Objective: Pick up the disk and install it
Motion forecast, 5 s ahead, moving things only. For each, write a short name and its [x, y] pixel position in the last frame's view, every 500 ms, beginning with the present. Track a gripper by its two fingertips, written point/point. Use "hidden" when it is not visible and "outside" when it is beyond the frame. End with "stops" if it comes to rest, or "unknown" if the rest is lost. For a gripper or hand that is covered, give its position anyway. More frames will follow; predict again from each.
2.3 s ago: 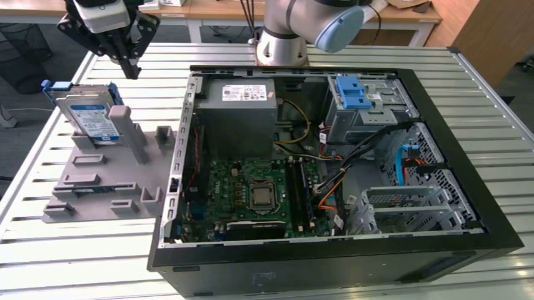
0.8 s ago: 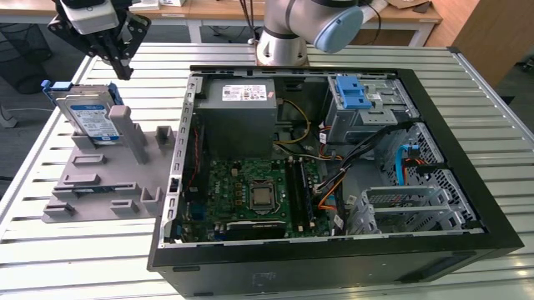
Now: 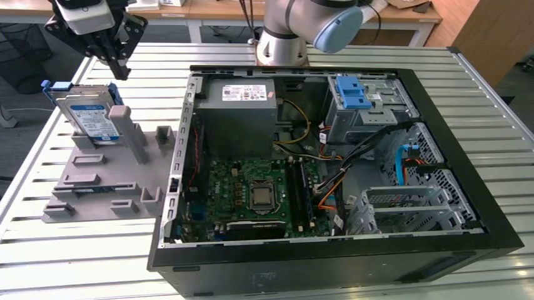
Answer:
gripper: [124, 78]/[124, 78] [123, 78]/[123, 78] [120, 78]/[120, 78] [118, 79]/[117, 79] [116, 79]/[115, 79] [113, 79]/[113, 79] [111, 79]/[111, 79] [108, 80]/[108, 80] [106, 80]/[105, 80] [103, 79]/[102, 79] [97, 79]/[97, 79]

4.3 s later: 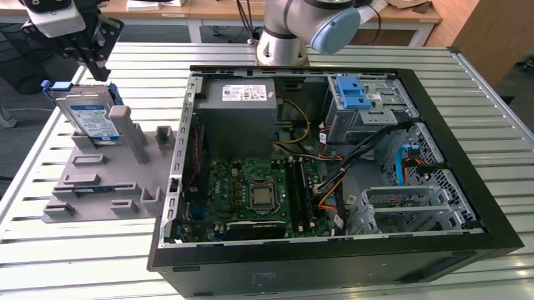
gripper: [104, 79]/[104, 79] [100, 79]/[99, 79] [95, 79]/[94, 79] [90, 79]/[89, 79] [86, 79]/[86, 79] [82, 77]/[81, 77] [77, 77]/[77, 77] [72, 76]/[71, 76] [68, 76]/[67, 76] [64, 76]/[64, 76] [63, 76]/[63, 76]

